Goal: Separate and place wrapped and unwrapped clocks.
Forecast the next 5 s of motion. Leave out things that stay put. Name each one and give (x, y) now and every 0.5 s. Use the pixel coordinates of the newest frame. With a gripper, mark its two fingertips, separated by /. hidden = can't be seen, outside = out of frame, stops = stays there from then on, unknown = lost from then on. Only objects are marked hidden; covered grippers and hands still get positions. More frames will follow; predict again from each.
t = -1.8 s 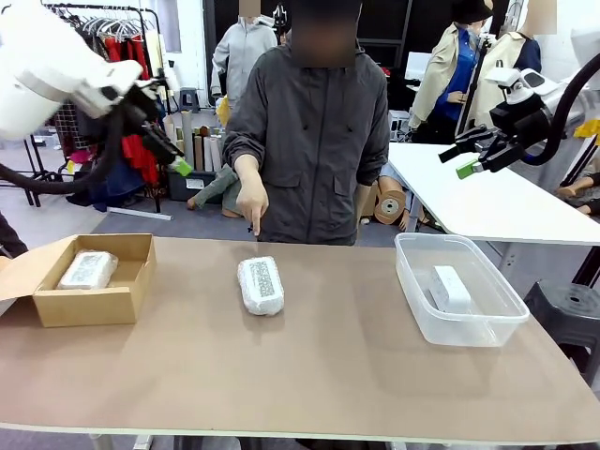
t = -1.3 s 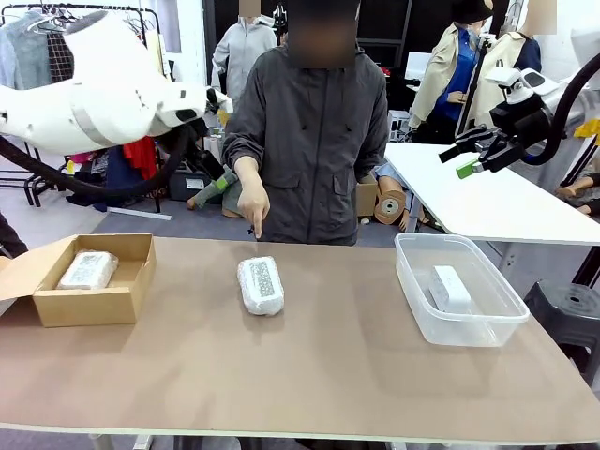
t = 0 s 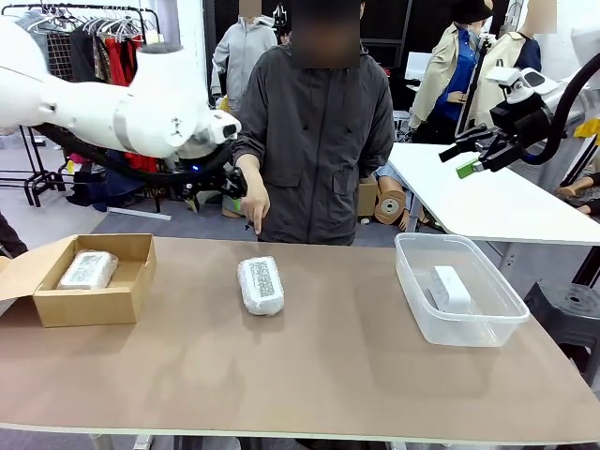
robot's left gripper: (238, 210)/(201, 209) (268, 234)/(232, 240) (270, 237)/(234, 241) (268, 239)/(233, 244) (275, 249)/(240, 259) (276, 265)/(241, 273) (278, 269)/(243, 276) (277, 272)/(242, 279) (278, 274)/(243, 281) stops

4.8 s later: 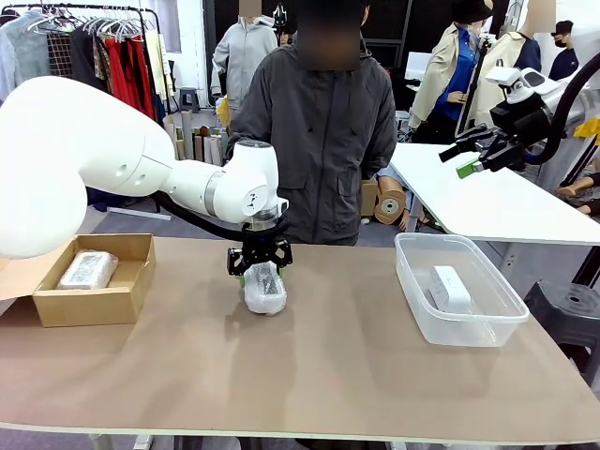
bubble-wrapped white clock: (264, 287) (266, 279) (267, 272) (272, 248) (275, 213) (272, 180) (271, 172) (271, 172) (271, 172) (260, 175) (232, 173)
robot's left gripper: (279, 278)/(245, 284) (273, 279)/(244, 282) (277, 268)/(248, 271) (290, 238)/(257, 239) (299, 213)/(263, 208) (295, 170)/(258, 167) (293, 169)/(257, 165) (294, 169)/(257, 166) (294, 169)/(257, 166) (294, 170)/(257, 166) (259, 167)/(222, 165)

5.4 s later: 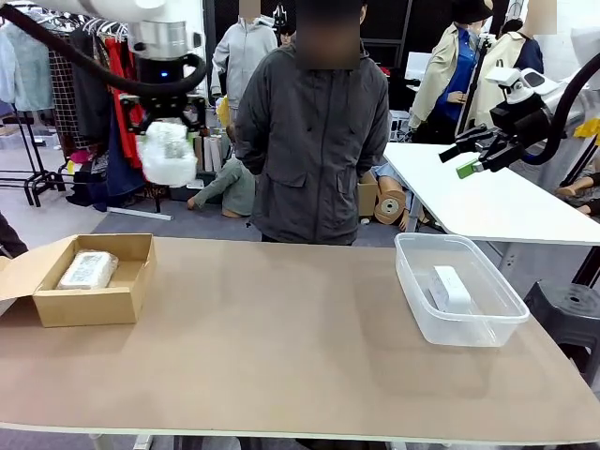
bubble-wrapped white clock: (167, 154) (111, 181) (112, 193) (113, 206) (106, 210) (97, 212) (107, 225) (119, 235) (124, 239) (127, 244) (121, 250)
robot's left gripper: (191, 150)/(152, 152) (134, 177)/(93, 175) (133, 201)/(92, 198) (134, 204)/(94, 201) (122, 215)/(82, 209) (112, 214)/(76, 205) (128, 226)/(94, 223) (141, 232)/(108, 232) (143, 234)/(111, 234) (148, 241)/(116, 241) (142, 248)/(109, 248)

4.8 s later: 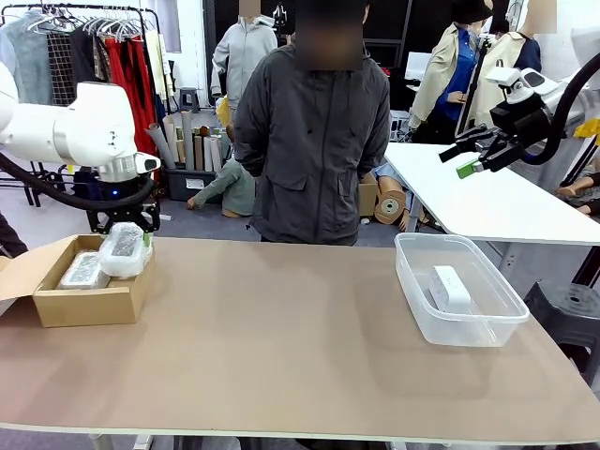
bubble-wrapped white clock: (125, 249) (117, 252) (112, 255) (115, 259) (117, 263) (119, 265) stops
robot's left gripper: (145, 246)/(112, 247) (136, 247)/(103, 248) (132, 252)/(99, 253) (132, 257)/(99, 259) (135, 259)/(103, 260) (139, 261)/(107, 262) (140, 260)/(108, 261) (143, 258)/(112, 259) (144, 261)/(113, 261) (144, 264)/(113, 264) (143, 267)/(112, 267)

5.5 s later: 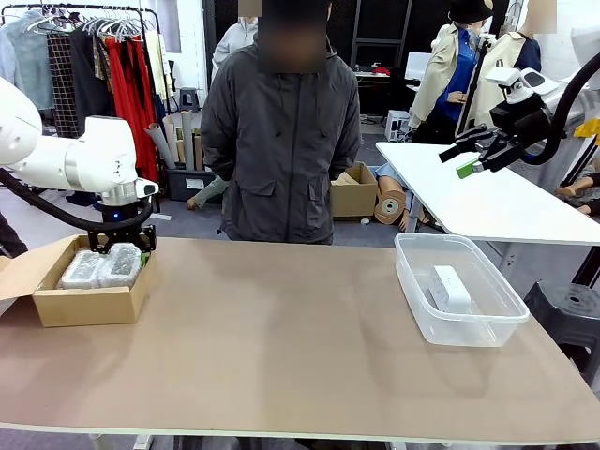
robot's left gripper: (142, 265)/(111, 266) (145, 257)/(107, 258) (149, 252)/(111, 252) (150, 252)/(112, 252) (150, 252)/(112, 252) (149, 252)/(111, 251) (140, 252)/(113, 242) (125, 239)/(125, 223) (128, 223)/(141, 201) (123, 214)/(142, 191) (129, 215)/(147, 193)

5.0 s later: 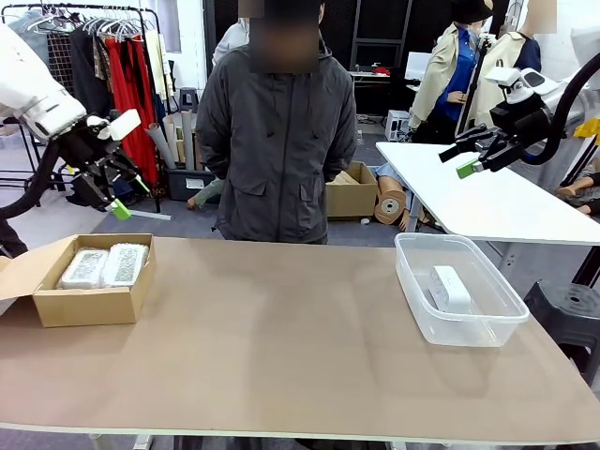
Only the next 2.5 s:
robot's left gripper: (129, 215)/(147, 193) (144, 189)/(159, 169) (148, 184)/(160, 163) stops

